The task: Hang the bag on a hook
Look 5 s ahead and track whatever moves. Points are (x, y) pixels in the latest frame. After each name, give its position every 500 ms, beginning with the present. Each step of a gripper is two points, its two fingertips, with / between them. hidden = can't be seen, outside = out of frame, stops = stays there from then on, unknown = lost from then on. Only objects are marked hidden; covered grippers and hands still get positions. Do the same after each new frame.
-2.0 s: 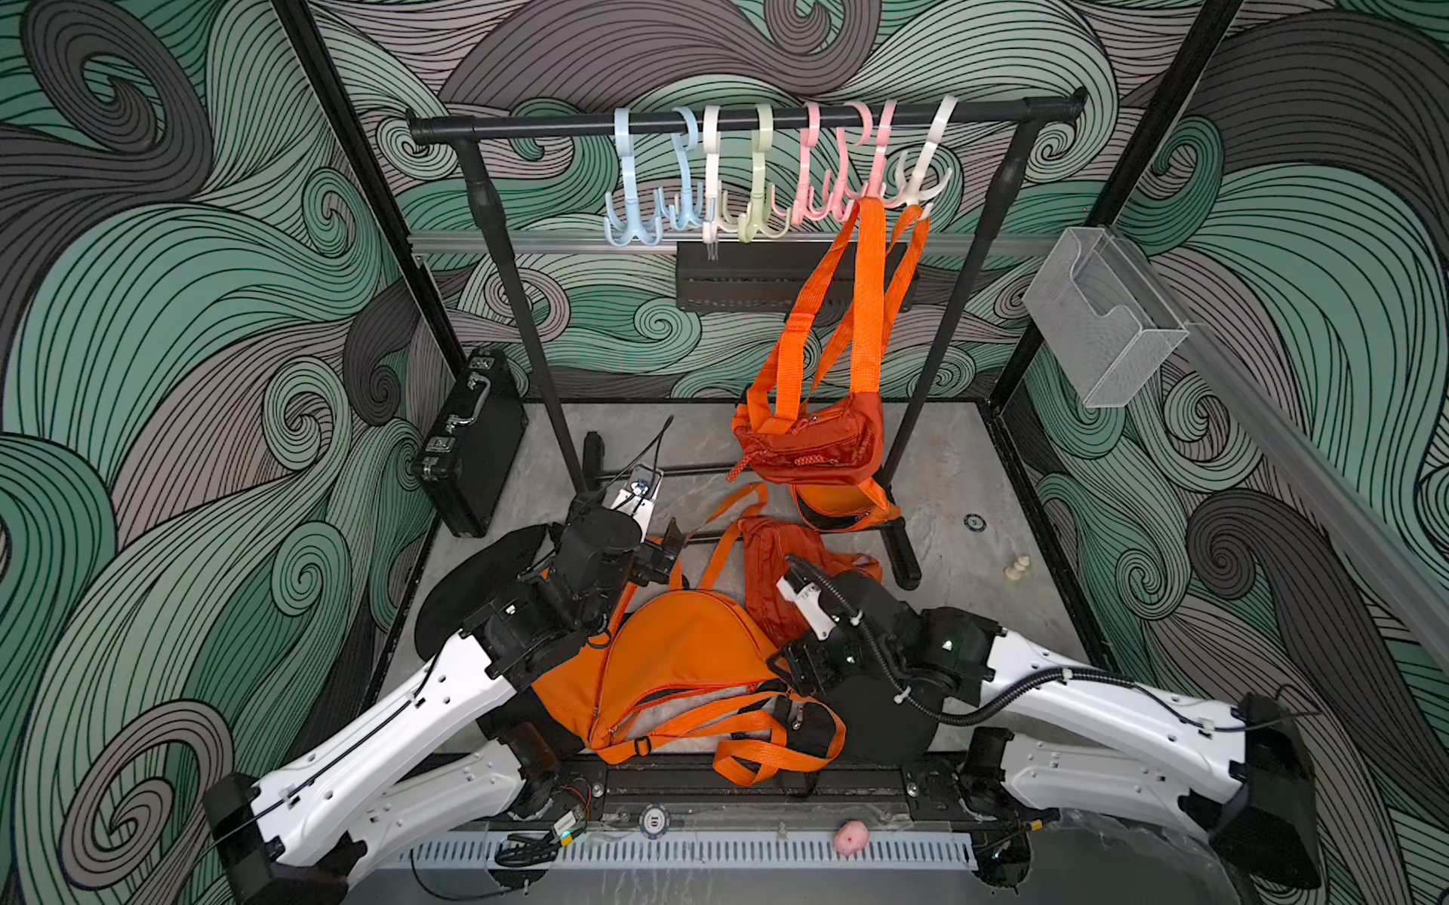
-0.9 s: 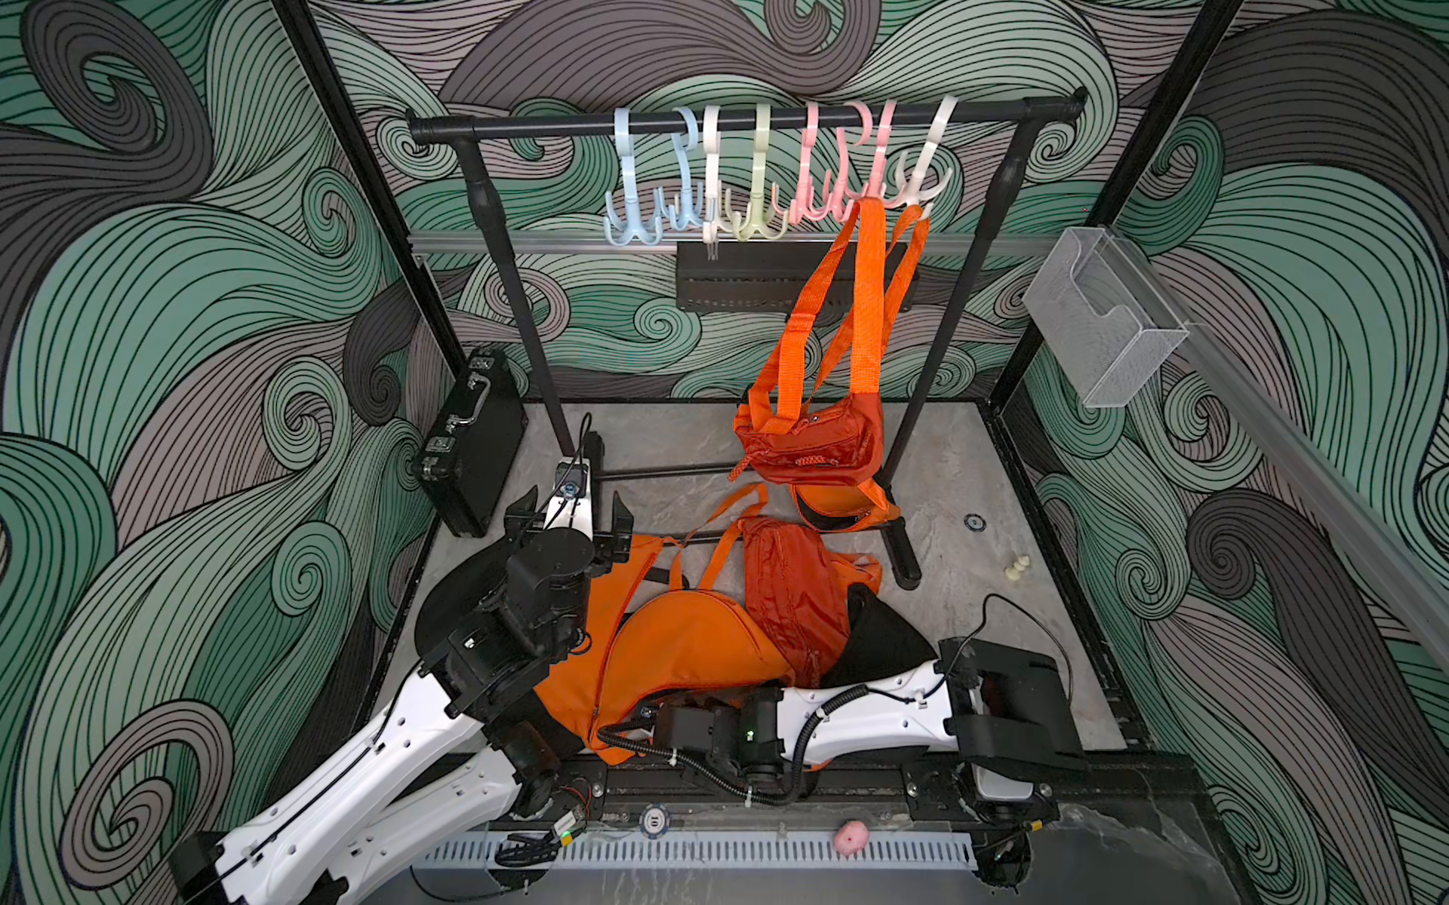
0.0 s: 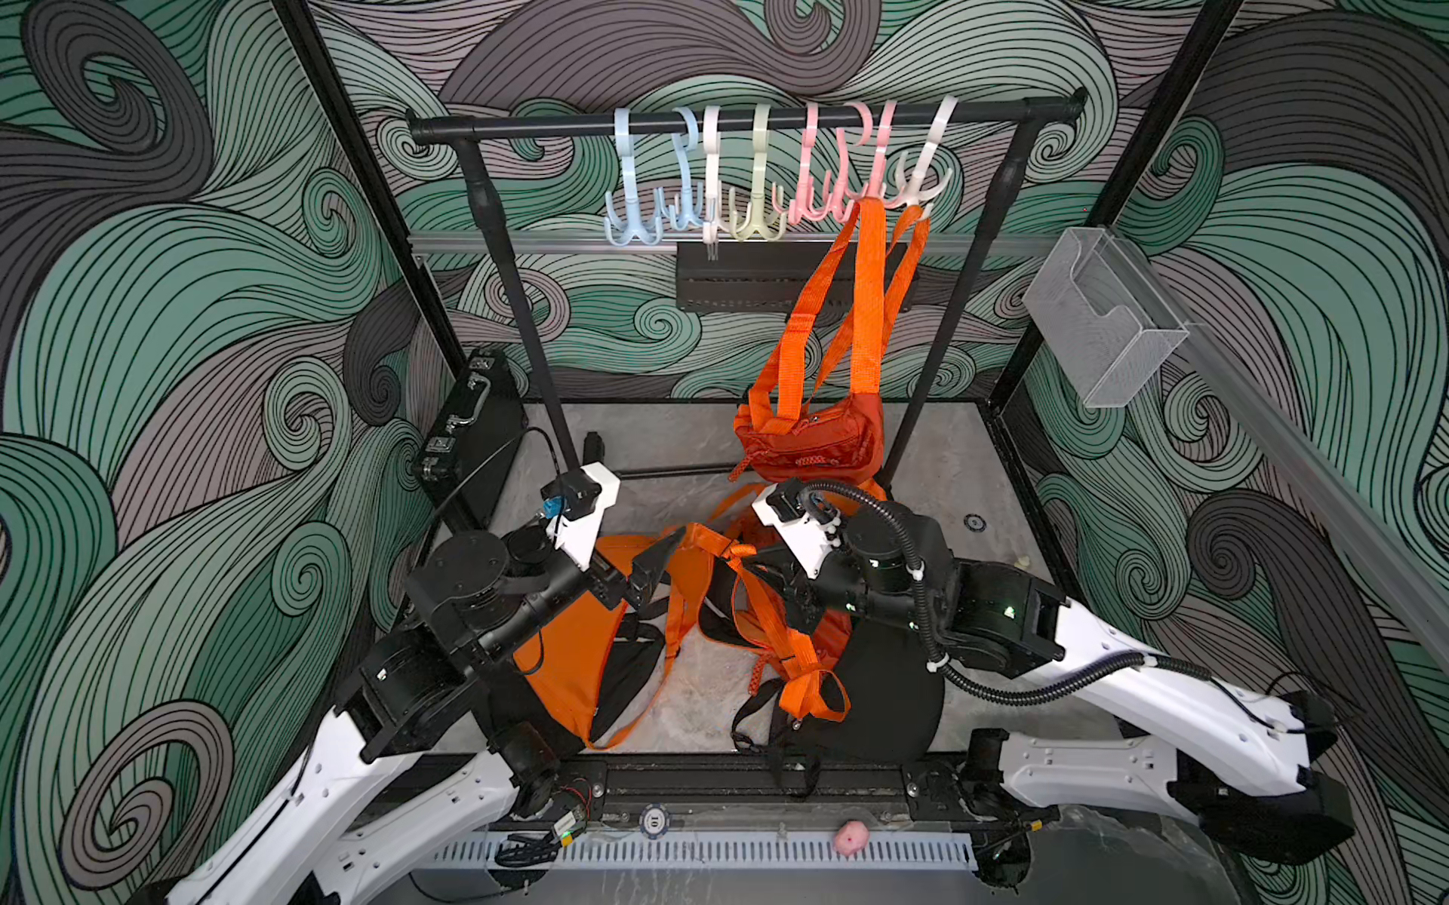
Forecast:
small orange waist bag: (736, 606) (740, 611) (740, 611) (731, 604) (712, 598) (691, 595) (680, 591) (677, 591) (673, 589) (677, 590) (693, 595)
left gripper: (672, 543)/(686, 527) (731, 611)/(749, 591) (737, 587)/(745, 573) (717, 557)/(723, 546) (682, 531)/(690, 524) (660, 516)/(669, 513) (645, 502)/(654, 502) (639, 498)/(648, 498) (631, 494)/(640, 494) (638, 502)/(647, 496) (668, 534)/(681, 507)
right gripper: (740, 559)/(745, 568) (749, 570)/(754, 579) (745, 584)/(750, 593) (746, 615)/(750, 624) (749, 654)/(755, 663) (749, 678)/(756, 687) (742, 705)/(750, 716) (715, 702)/(728, 721) (701, 662)/(713, 686) (737, 601)/(744, 612) (811, 471)/(815, 480)

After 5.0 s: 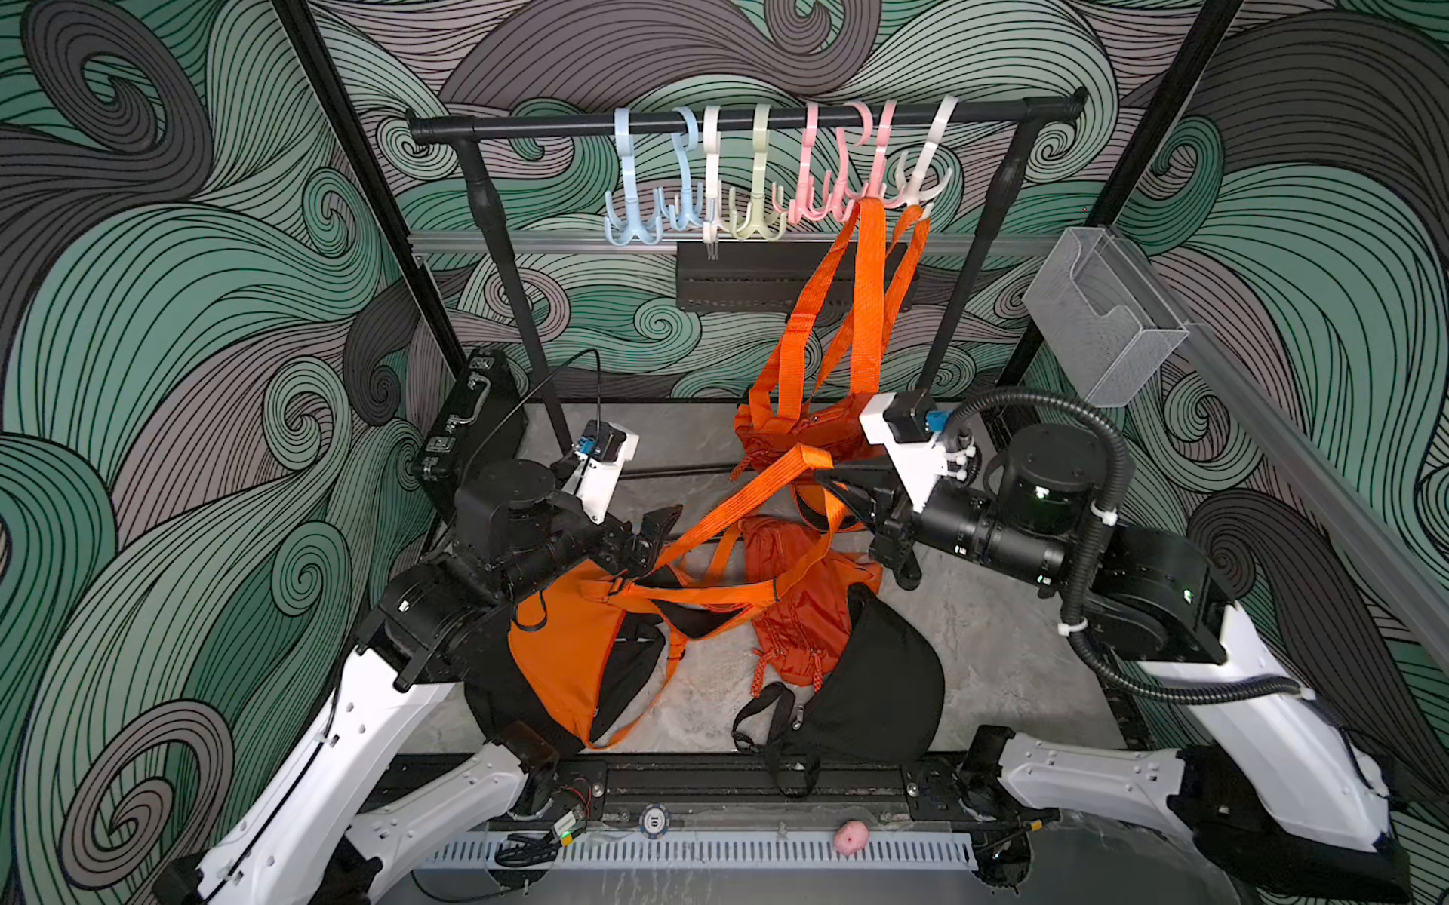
small orange waist bag: (693, 595) (753, 576) (824, 575) (802, 594) (806, 570) (798, 516) (795, 480) (797, 482) (803, 480) (790, 474) (786, 473)
left gripper: (668, 534)/(681, 507) (721, 481)/(736, 455) (795, 419)/(806, 396) (785, 435)/(802, 414) (797, 402)/(815, 386) (768, 345)/(780, 332) (757, 293)/(766, 280) (774, 300)/(783, 288) (759, 283)/(770, 276) stops
right gripper: (811, 471)/(815, 480) (802, 358)/(804, 367) (813, 326)/(815, 335) (814, 316)/(816, 325) (816, 308)/(819, 317) (857, 250)/(860, 259) (873, 186)/(875, 195) (882, 174)/(882, 183) (885, 164)/(885, 173) (868, 169)/(868, 178) (861, 166)/(861, 175)

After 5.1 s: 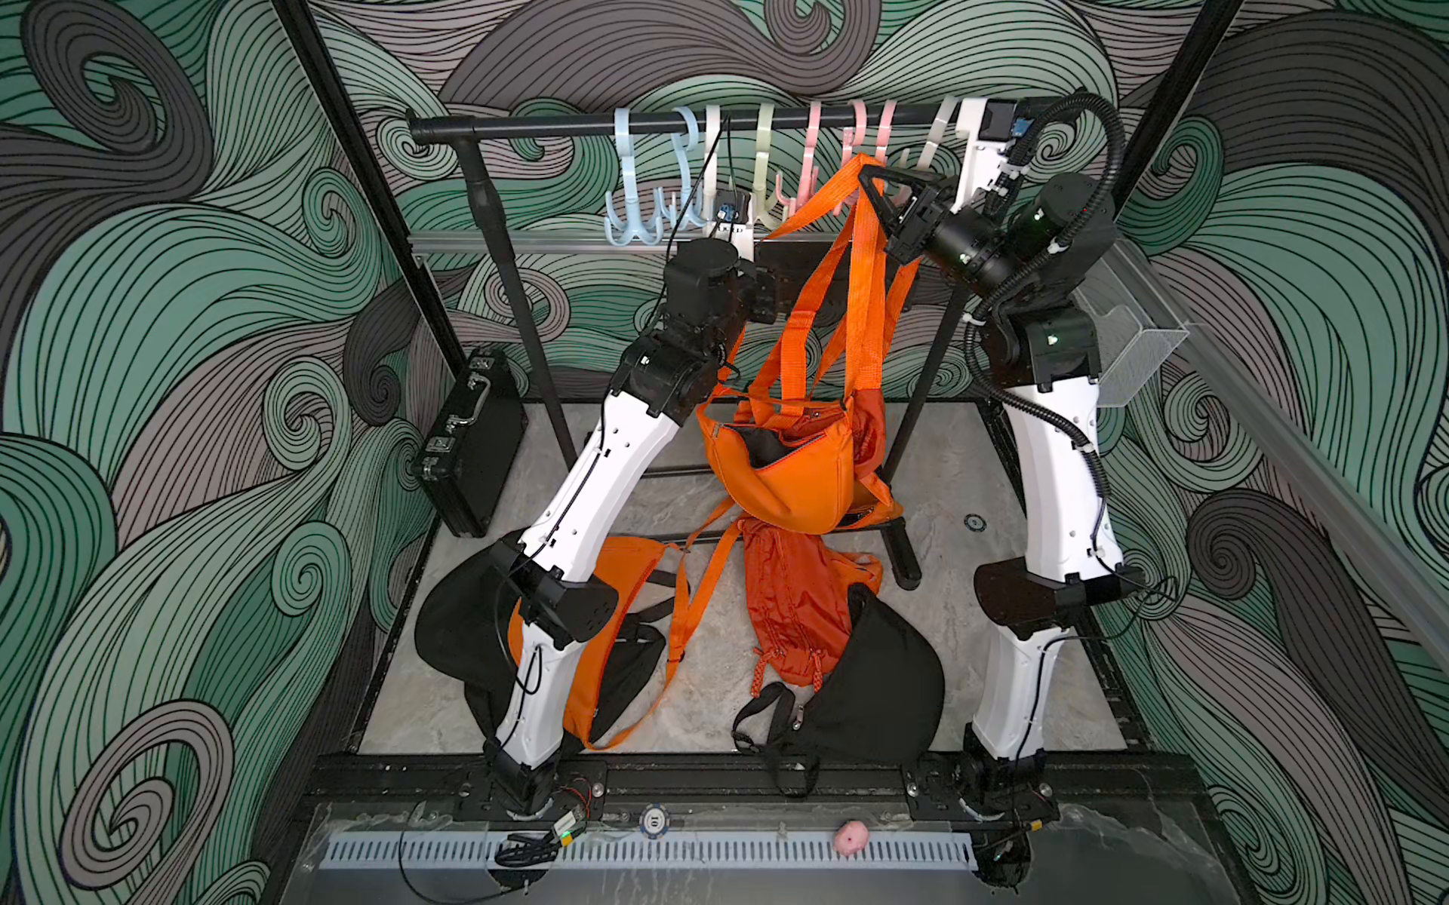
small orange waist bag: (786, 473) (781, 471) (770, 470) (768, 473) (780, 474) (806, 481) (823, 486) stops
dark orange waist bag: (811, 439) (811, 437) (812, 434) (817, 434) (833, 432) (863, 426) (875, 423) stops
left gripper: (758, 278)/(768, 271) (746, 270)/(755, 265) (751, 278)/(760, 273) (774, 297)/(783, 290) (796, 306)/(806, 302) (810, 316)/(824, 312) (783, 376)/(800, 366) (729, 466)/(749, 448) (670, 527)/(691, 505) (648, 511)/(675, 493) (561, 482)/(648, 486)
right gripper: (860, 165)/(860, 174) (851, 173)/(851, 183) (845, 198)/(845, 207) (862, 219)/(862, 228) (900, 226)/(900, 235) (945, 226)/(943, 241) (950, 271)/(946, 288) (926, 346)/(924, 362) (790, 618)/(808, 643) (740, 633)/(756, 663) (679, 602)/(693, 633)

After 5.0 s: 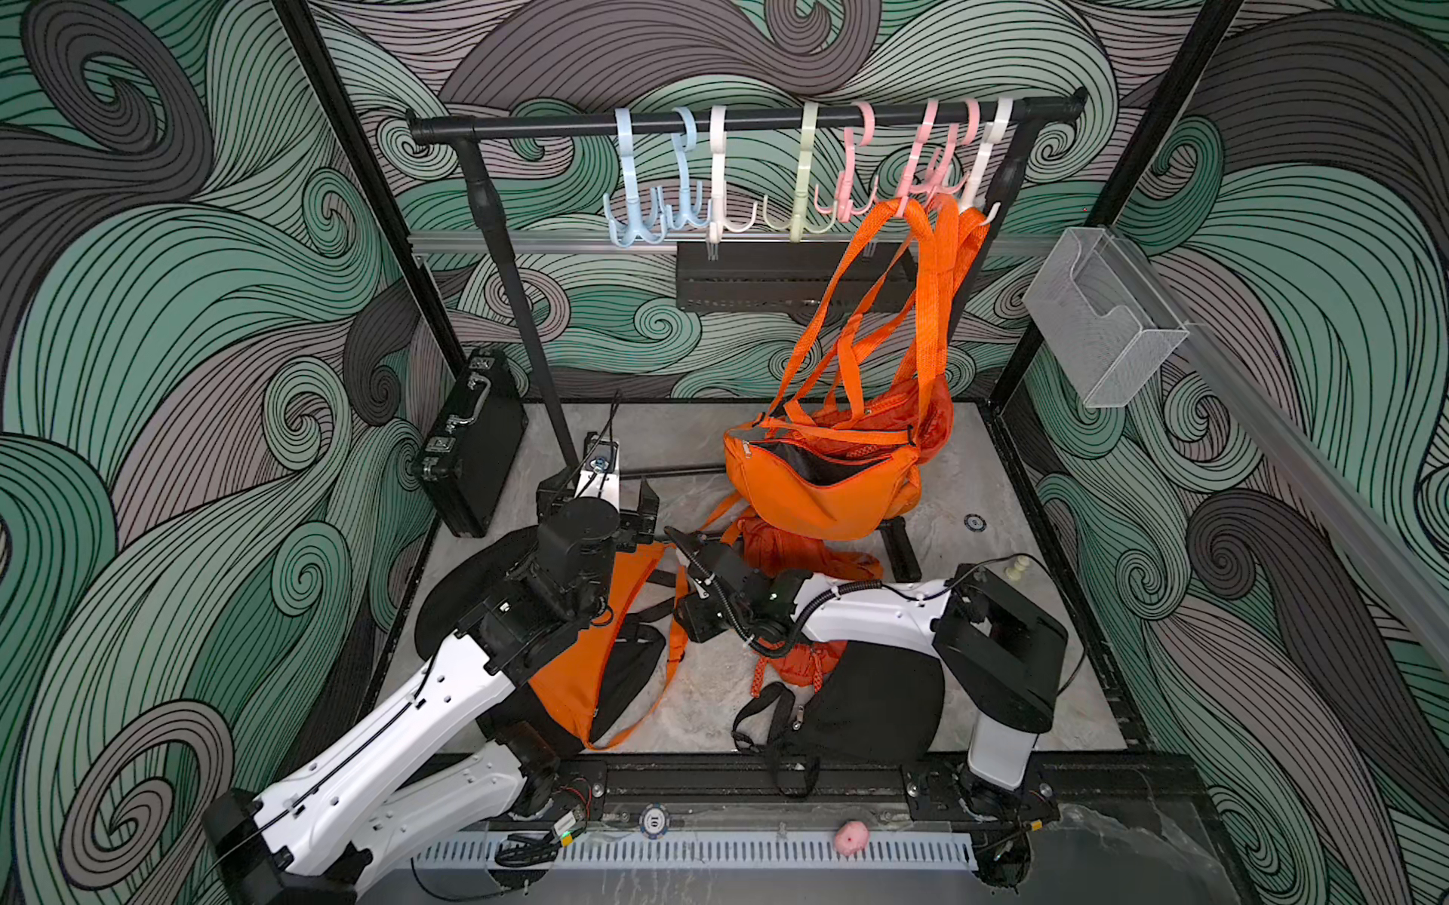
large orange crescent bag: (580, 636) (581, 637) (582, 638) (588, 639) (595, 640) (600, 642) (604, 645) (607, 647) (605, 646) (606, 637) (650, 614)
left gripper: (561, 482)/(648, 486) (558, 479)/(644, 484) (555, 476)/(641, 482) (555, 475)/(641, 482) (555, 475)/(641, 482) (555, 475)/(641, 482) (556, 475)/(642, 482) (556, 475)/(642, 482) (556, 475)/(642, 482) (587, 481)/(661, 480) (701, 503)/(723, 470)
right gripper: (679, 602)/(693, 633) (679, 599)/(691, 626) (679, 596)/(689, 619) (692, 600)/(701, 618) (709, 606)/(716, 620) (716, 589)/(723, 603) (716, 558)/(724, 575) (716, 540)/(724, 557) (717, 535)/(724, 546) (716, 494)/(723, 503) (734, 451)/(739, 460)

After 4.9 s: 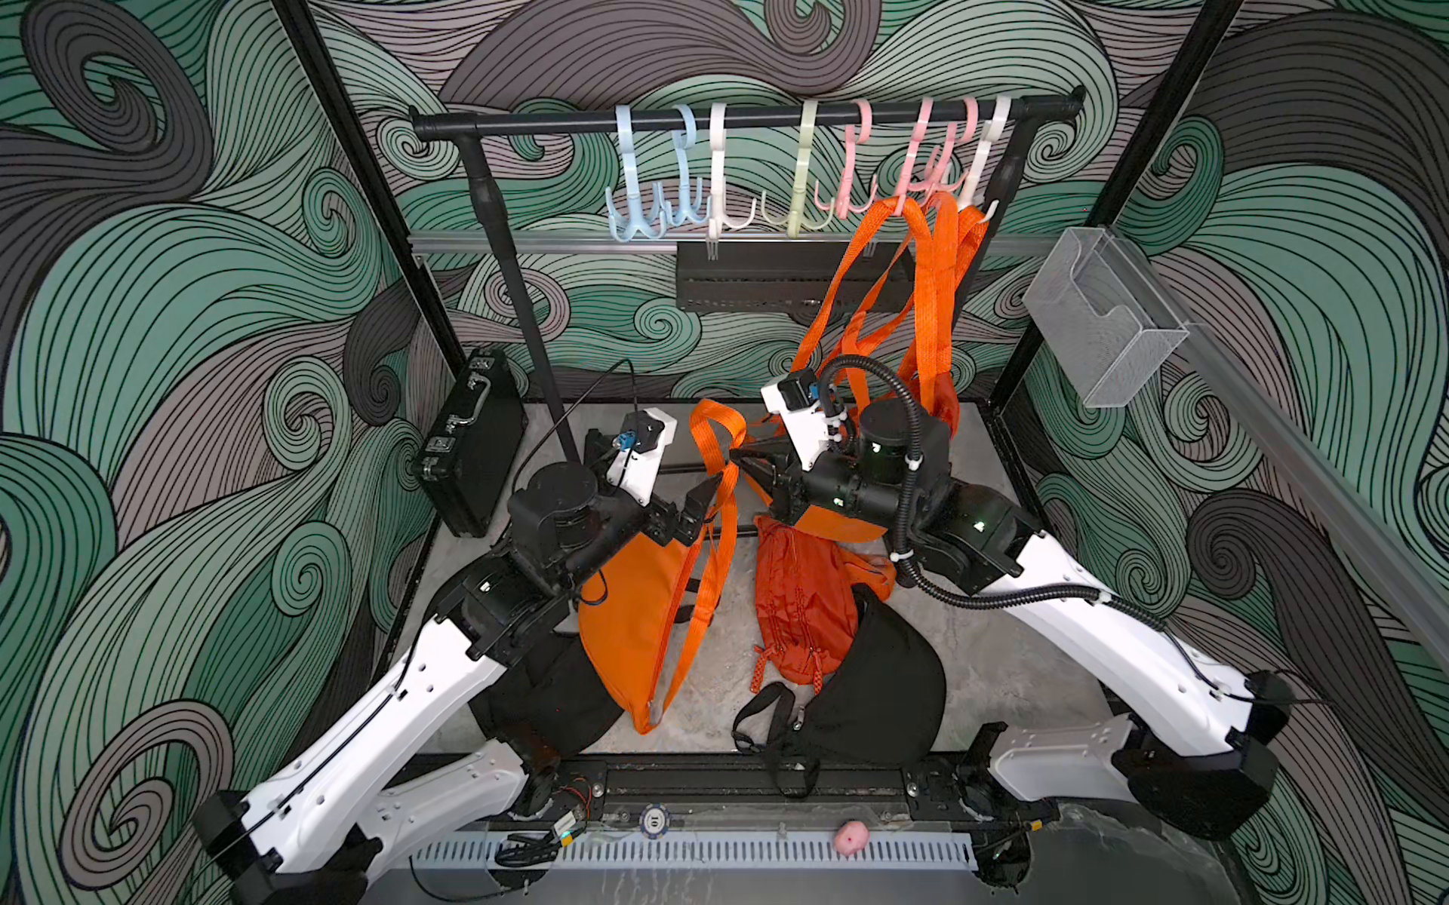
large orange crescent bag: (641, 615) (687, 610) (733, 605) (779, 600) (792, 546) (806, 492) (820, 439) (818, 449) (813, 455) stops
left gripper: (700, 507)/(722, 473) (709, 486)/(726, 459) (718, 466)/(730, 446) (727, 446)/(733, 432) (751, 398)/(758, 385) (775, 351)/(782, 339) (799, 303)/(806, 292) (803, 303)/(810, 292) (797, 294)/(804, 283) (838, 317)/(844, 305) (860, 333)/(867, 321)
right gripper: (729, 452)/(733, 462) (755, 443)/(759, 452) (782, 434)/(785, 443) (808, 425)/(811, 434) (826, 349)/(829, 358) (844, 273)/(847, 282) (863, 197)/(865, 206) (853, 220)/(855, 229) (844, 240)/(847, 249) (844, 253)/(847, 262) (840, 262)/(842, 271)

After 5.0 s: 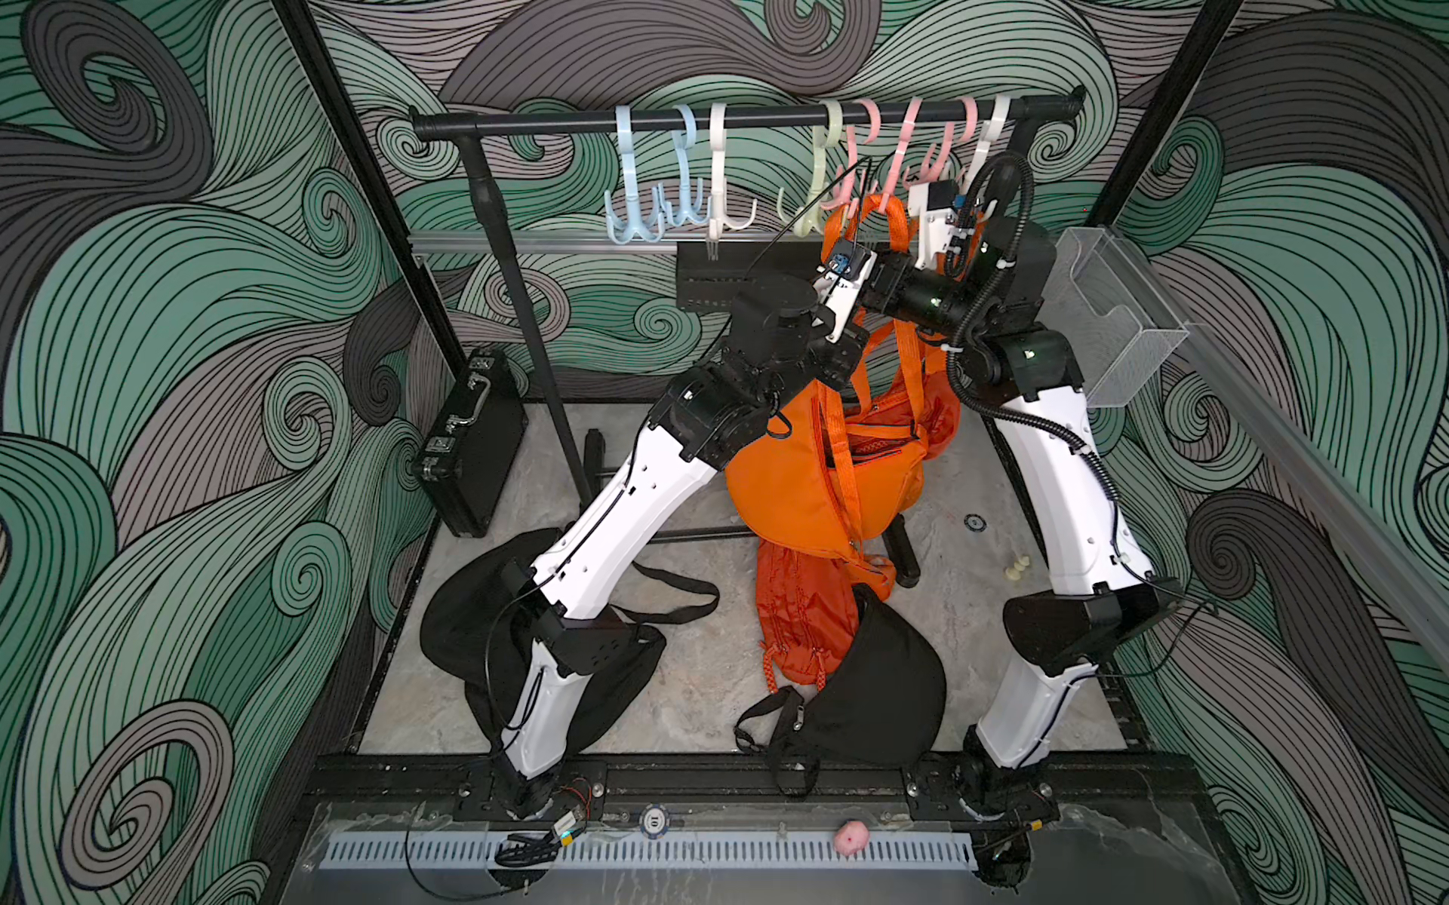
left gripper: (860, 333)/(867, 321) (811, 301)/(817, 290) (827, 307)/(834, 295) (843, 312)/(850, 301) (856, 317)/(863, 306) (856, 318)/(863, 307) (856, 319)/(863, 308) (850, 313)/(857, 302) (844, 308)/(851, 296) (867, 321)/(874, 310) (865, 326)/(872, 314)

